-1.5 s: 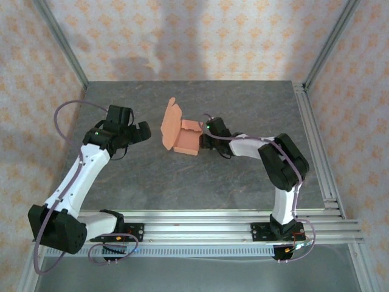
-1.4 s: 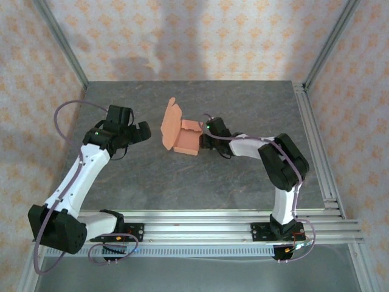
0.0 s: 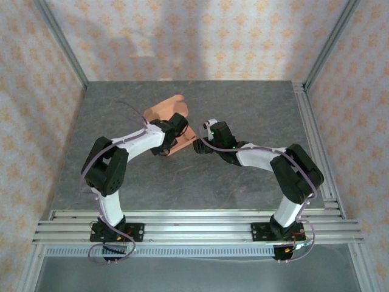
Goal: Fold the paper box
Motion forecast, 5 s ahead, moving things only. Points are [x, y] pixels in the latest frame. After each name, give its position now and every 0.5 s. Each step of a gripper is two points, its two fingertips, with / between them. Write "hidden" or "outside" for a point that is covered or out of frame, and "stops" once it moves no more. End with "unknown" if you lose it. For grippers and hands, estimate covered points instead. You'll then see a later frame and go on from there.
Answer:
pink paper box: [170, 125] [171, 124] [172, 124] [173, 123] [173, 124] [174, 124] [175, 124] [177, 122] [181, 115] [179, 113] [177, 115]
robot's left gripper: [155, 148]/[165, 142] [161, 149]/[166, 146] [163, 149]/[165, 148] [164, 149]/[165, 149] [165, 149]/[166, 148] [165, 149]/[166, 148] [164, 149]/[168, 148] [153, 146]/[163, 140] [121, 159]/[132, 147] [149, 151]/[158, 140] [166, 135]/[175, 127]
robot's right gripper: [196, 143]/[210, 138] [197, 143]/[211, 138] [198, 129]/[212, 125] [191, 128]/[201, 127] [192, 130]/[197, 130] [192, 133]/[196, 132] [195, 134]/[196, 134] [197, 132]/[198, 131] [201, 127]/[202, 127] [186, 120]/[186, 120] [181, 125]/[181, 125]

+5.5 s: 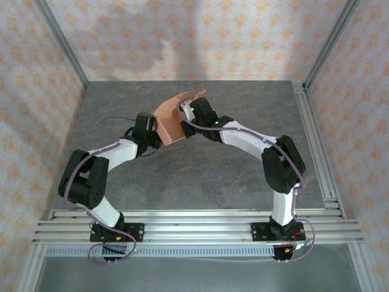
pink paper box: [177, 117] [185, 118] [196, 124] [200, 125] [203, 126] [203, 126] [202, 126] [202, 126] [202, 126] [203, 127] [204, 131]
robot's left gripper: [167, 138]/[176, 129] [161, 142]/[171, 134] [143, 146]/[153, 136] [141, 147]/[152, 137] [142, 147]/[153, 138] [149, 142]/[161, 134] [151, 120]/[169, 116] [168, 107]/[178, 114] [179, 114]/[182, 117] [182, 115]/[183, 116] [183, 120]/[183, 120]
robot's right gripper: [183, 125]/[184, 124] [197, 122]/[198, 122] [214, 133]/[215, 133] [218, 139]/[223, 139] [215, 134]/[223, 133] [216, 133]/[219, 132] [216, 128]/[225, 127] [220, 124]/[231, 124] [221, 126]/[232, 126] [221, 127]/[232, 126] [225, 123]/[236, 119]

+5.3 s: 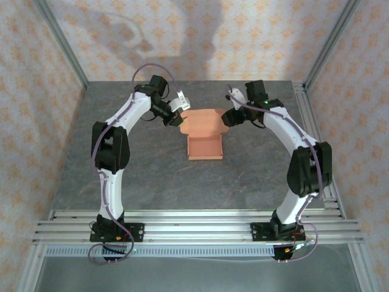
pink paper box: [205, 134] [204, 136] [204, 137] [204, 136] [207, 131] [211, 125] [214, 121] [216, 121] [214, 124] [211, 126] [211, 127]
robot's left gripper: [183, 123]/[183, 123] [183, 125]/[183, 125] [182, 125]/[182, 125] [182, 125]/[182, 125] [184, 115]/[184, 116] [191, 115]/[192, 115] [197, 110]/[197, 110] [198, 114]/[198, 114] [198, 116]/[198, 116] [197, 117]/[198, 117] [197, 120]/[197, 120]
robot's right gripper: [224, 119]/[233, 113] [223, 122]/[225, 120] [224, 125]/[227, 122] [225, 124]/[225, 124] [224, 118]/[224, 118] [227, 114]/[227, 114] [230, 110]/[230, 110] [230, 113]/[231, 113] [229, 116]/[229, 116] [228, 121]/[228, 121] [228, 121]/[228, 121]

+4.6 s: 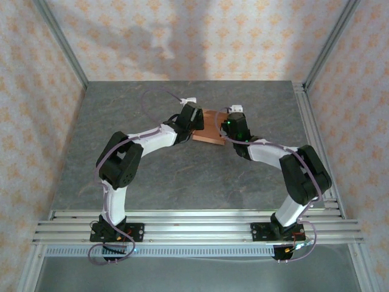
pink paper box: [211, 127] [211, 128] [211, 128] [211, 128] [211, 131] [212, 134] [212, 136] [210, 137] [206, 136] [200, 134] [199, 132]
robot's left gripper: [197, 118]/[197, 118] [197, 120]/[197, 120] [197, 121]/[197, 121] [196, 124]/[196, 124] [195, 125]/[195, 125] [195, 129]/[195, 129] [191, 136]/[196, 136] [175, 144]/[193, 146] [162, 130]/[181, 127] [173, 131]/[188, 127] [179, 127]/[187, 125]
robot's right gripper: [227, 121]/[227, 121] [228, 121]/[228, 121] [227, 122]/[228, 122] [226, 123]/[226, 123] [217, 127]/[234, 125] [220, 104]/[239, 106] [223, 116]/[239, 121] [222, 126]/[237, 132] [218, 135]/[229, 137] [207, 126]/[219, 126] [211, 127]/[223, 128]

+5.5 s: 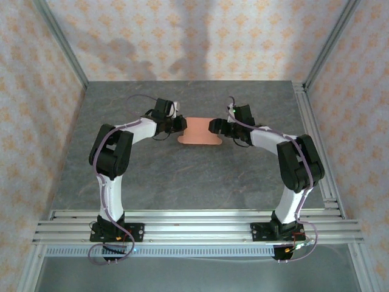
pink paper box: [199, 131] [199, 130] [198, 129] [199, 128] [200, 127] [204, 122] [210, 114] [210, 119] [211, 121] [211, 123] [205, 132]
robot's left gripper: [184, 125]/[186, 125] [182, 125]/[182, 125] [181, 126]/[182, 125] [181, 126]/[183, 125] [169, 130]/[181, 127] [177, 122]/[195, 134] [184, 120]/[197, 134] [189, 117]/[198, 129] [192, 120]/[198, 128] [194, 124]/[198, 131] [188, 130]/[192, 137]
robot's right gripper: [211, 127]/[223, 129] [214, 120]/[225, 126] [209, 120]/[216, 128] [208, 119]/[213, 125] [209, 119]/[213, 124] [214, 114]/[218, 118] [222, 107]/[224, 112] [221, 113]/[223, 119] [222, 113]/[224, 120] [221, 111]/[225, 124] [233, 112]/[242, 125]

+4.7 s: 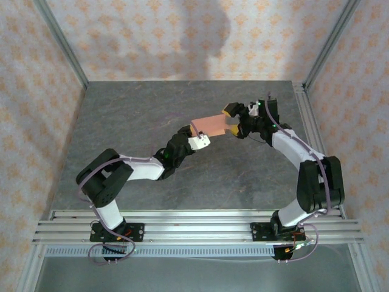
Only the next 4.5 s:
pink paper box: [209, 127] [202, 136] [194, 150] [196, 150] [196, 151] [196, 151] [196, 151] [199, 149] stops
robot's left gripper: [193, 127]/[197, 134] [184, 137]/[188, 144] [176, 152]/[180, 160] [180, 153]/[183, 160] [180, 153]/[184, 160] [180, 153]/[184, 160] [180, 153]/[184, 160] [183, 152]/[187, 159] stops
robot's right gripper: [223, 112]/[229, 126] [236, 115]/[249, 124] [225, 129]/[241, 125] [218, 139]/[225, 132] [212, 141]/[215, 137] [214, 138]/[214, 138] [215, 138]/[215, 138] [217, 136]/[217, 136] [218, 135]/[218, 135] [216, 133]/[223, 132]

